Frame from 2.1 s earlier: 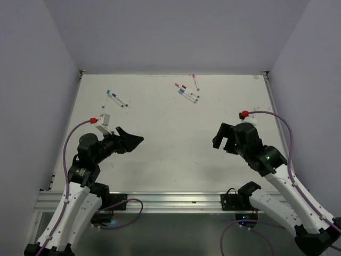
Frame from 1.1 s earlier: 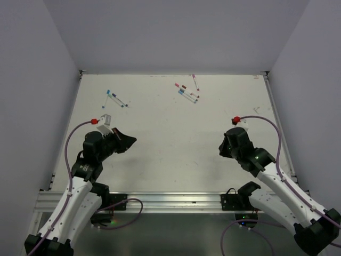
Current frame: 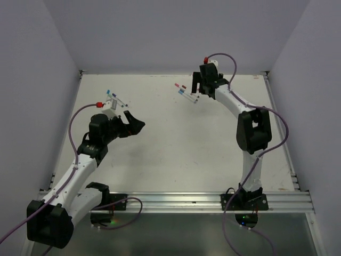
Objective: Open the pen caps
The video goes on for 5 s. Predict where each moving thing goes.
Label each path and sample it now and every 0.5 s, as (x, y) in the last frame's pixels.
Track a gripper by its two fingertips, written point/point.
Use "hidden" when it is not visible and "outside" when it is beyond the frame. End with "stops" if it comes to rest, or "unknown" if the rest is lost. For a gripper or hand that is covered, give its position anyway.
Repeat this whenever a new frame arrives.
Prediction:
white pen with magenta end: (196, 83) (196, 83) (196, 83) (196, 83) (193, 89) (188, 99) (184, 119) (179, 140) (171, 145) (167, 147) hidden
magenta pen cap: hidden hidden hidden hidden hidden hidden (180, 107) (173, 129) (164, 135) (161, 136) hidden
robot's left gripper: (130, 125)/(144, 123) (132, 120)/(146, 118) (134, 119)/(148, 117) (134, 118)/(148, 116) (135, 118)/(148, 116) (139, 120)/(151, 118) (147, 134)/(153, 132) (159, 136)/(163, 133) (162, 135)/(164, 130) (162, 134)/(164, 131) (163, 132)/(164, 132)
robot's right gripper: (196, 90)/(213, 90) (189, 84)/(200, 84) (192, 83)/(203, 82) (193, 87)/(200, 86) (197, 85)/(197, 85) (200, 86)/(200, 86) (188, 135)/(188, 135) (181, 142)/(181, 142) (173, 148)/(173, 148) (169, 150)/(169, 150) (166, 149)/(169, 148)

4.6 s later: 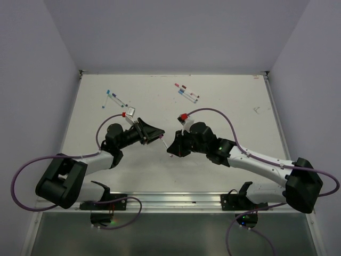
white pen with magenta end: (166, 147) hidden hidden hidden (167, 152) (179, 153) (183, 149) (177, 146) (174, 143) stops
magenta pen cap: (160, 136) hidden hidden hidden (152, 123) (151, 128) (156, 143) (164, 150) (170, 147) stops
robot's left gripper: (163, 134)/(164, 131) (163, 132)/(164, 132) (162, 131)/(163, 130) (159, 130)/(160, 129) (153, 118)/(153, 117) (149, 116)/(151, 116) (160, 147)/(161, 147) (163, 152)/(165, 151) (167, 146)/(170, 146) (164, 144)/(170, 144) (153, 131)/(163, 129)
robot's right gripper: (168, 150)/(168, 150) (163, 148)/(168, 146) (161, 145)/(162, 145) (161, 143)/(162, 143) (163, 154)/(164, 153) (180, 151)/(182, 151) (180, 147)/(181, 147) (176, 146)/(177, 146) (170, 141)/(175, 141) (171, 140)/(176, 139) (173, 134)/(181, 133)

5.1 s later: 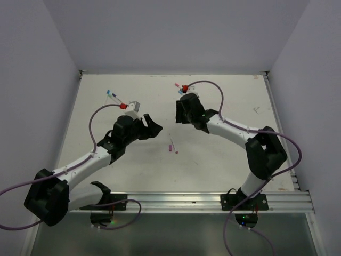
white pen with brown end: (191, 92) (191, 92) (191, 92) (191, 93) (191, 93) (191, 93) (191, 93) (191, 93) (191, 93) (198, 96) (176, 123)
brown pen cap: (184, 86) (184, 86) (184, 86) (185, 86) (185, 86) (185, 86) (185, 86) (186, 85) (186, 85) (193, 87) (170, 113)
robot's left gripper: (150, 128)/(161, 127) (144, 124)/(155, 122) (145, 123)/(155, 121) (142, 120)/(151, 118) (143, 121)/(152, 119) (143, 121)/(152, 119) (140, 118)/(150, 114) (130, 103)/(141, 97) (122, 106)/(132, 99) (131, 107)/(138, 103) (157, 117)/(161, 115)
robot's right gripper: (177, 117)/(185, 116) (188, 82)/(194, 81) (196, 88)/(199, 87) (194, 93)/(198, 92) (195, 91)/(199, 90) (193, 92)/(198, 91) (191, 95)/(195, 93) (191, 96)/(194, 95) (192, 96)/(193, 95) (199, 99)/(200, 99) (178, 126)/(179, 126)

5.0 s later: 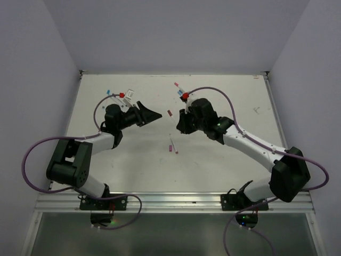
white pen with brown end: (176, 123) (169, 134) (166, 137) (164, 137) (164, 137) (163, 137) hidden (182, 136) (180, 140) (177, 142) (177, 141)
brown pen cap: (170, 113) (163, 124) (160, 127) (158, 127) (158, 126) (158, 126) (150, 113) (155, 132) (161, 146) (166, 149) (168, 149)
robot's left gripper: (157, 117)/(161, 115) (156, 125)/(159, 123) (158, 126)/(160, 124) (159, 126)/(160, 125) (160, 125)/(160, 125) (160, 124)/(160, 124) (150, 110)/(151, 110) (152, 124)/(153, 124) (163, 148)/(163, 148) (165, 149)/(167, 148) (164, 147)/(169, 146)
robot's right gripper: (178, 126)/(179, 126) (171, 141)/(173, 140) (166, 140)/(167, 140) (165, 141)/(166, 140) (164, 141)/(165, 140) (160, 138)/(161, 138) (163, 149)/(164, 149) (180, 138)/(182, 138) (179, 142)/(180, 141) (176, 142)/(177, 142) (174, 142)/(178, 141)

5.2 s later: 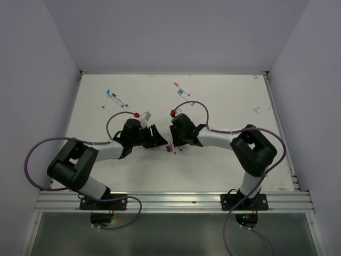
white pen with pink end: (183, 90) (183, 90) (183, 90) (183, 90) (183, 90) (184, 89) (188, 88) (167, 107) (164, 123) (164, 130) (162, 132)
pink pen cap: (176, 84) (176, 84) (176, 84) (176, 84) (176, 84) (179, 82) (184, 80) (160, 97) (157, 113) (157, 119) (155, 122)
robot's left gripper: (161, 142)/(167, 142) (143, 115)/(150, 113) (139, 113)/(145, 109) (138, 110)/(144, 106) (136, 108)/(142, 104) (126, 96)/(133, 90) (131, 102)/(136, 98) (144, 106)/(150, 104) (146, 119)/(151, 117) (153, 121)/(156, 118) (156, 120)/(158, 117)
robot's right gripper: (174, 142)/(179, 140) (180, 96)/(186, 95) (188, 88)/(193, 87) (185, 89)/(189, 87) (185, 92)/(188, 91) (186, 91)/(186, 91) (189, 91)/(189, 91) (172, 106)/(173, 106) (171, 132)/(171, 132) (167, 133)/(168, 132) (165, 134)/(165, 134)

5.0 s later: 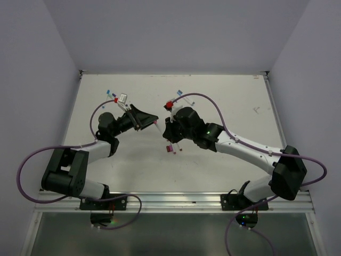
white pen with pink end: (162, 132) (162, 132) (162, 133) hidden (189, 133) (187, 136) (184, 138) (183, 139) stops
pink pen cap: (155, 122) (155, 122) (155, 122) (154, 124) (151, 132) (157, 146) (163, 152) (165, 153) stops
robot's left gripper: (156, 120)/(158, 117) (157, 118)/(157, 118) (158, 119)/(158, 119) (148, 109)/(148, 109) (149, 124)/(149, 124) (161, 144)/(161, 144) (165, 152)/(165, 152) (164, 150)/(167, 149) (160, 147)/(166, 146) (151, 130)/(158, 129) (154, 129)/(160, 128)
robot's right gripper: (164, 135)/(165, 134) (163, 135)/(164, 134) (160, 135)/(160, 134) (161, 141)/(162, 140) (189, 133)/(191, 132) (185, 140)/(187, 139) (182, 141)/(184, 140) (181, 141)/(185, 140) (179, 129)/(183, 128) (189, 91)/(194, 90) (187, 96)/(191, 95)

